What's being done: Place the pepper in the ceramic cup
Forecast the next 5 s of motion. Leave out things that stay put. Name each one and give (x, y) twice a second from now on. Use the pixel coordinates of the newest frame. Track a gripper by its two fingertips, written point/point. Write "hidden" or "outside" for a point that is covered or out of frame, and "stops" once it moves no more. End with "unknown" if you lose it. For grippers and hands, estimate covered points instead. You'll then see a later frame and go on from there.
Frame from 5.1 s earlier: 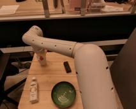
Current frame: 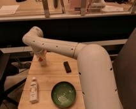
small red pepper: (41, 59) (41, 59) (40, 59) (40, 60) (40, 60) (40, 60) (40, 60) (40, 59) (39, 56) (40, 55) (41, 54)
robot gripper: (39, 60)/(44, 58) (39, 60)/(43, 58) (39, 60)/(43, 59) (39, 60)/(43, 59) (39, 60)/(43, 59) (39, 60)/(43, 59) (39, 60)/(42, 59) (38, 59)/(42, 58) (38, 57)/(42, 56) (38, 55)/(42, 55) (39, 54)/(44, 54)

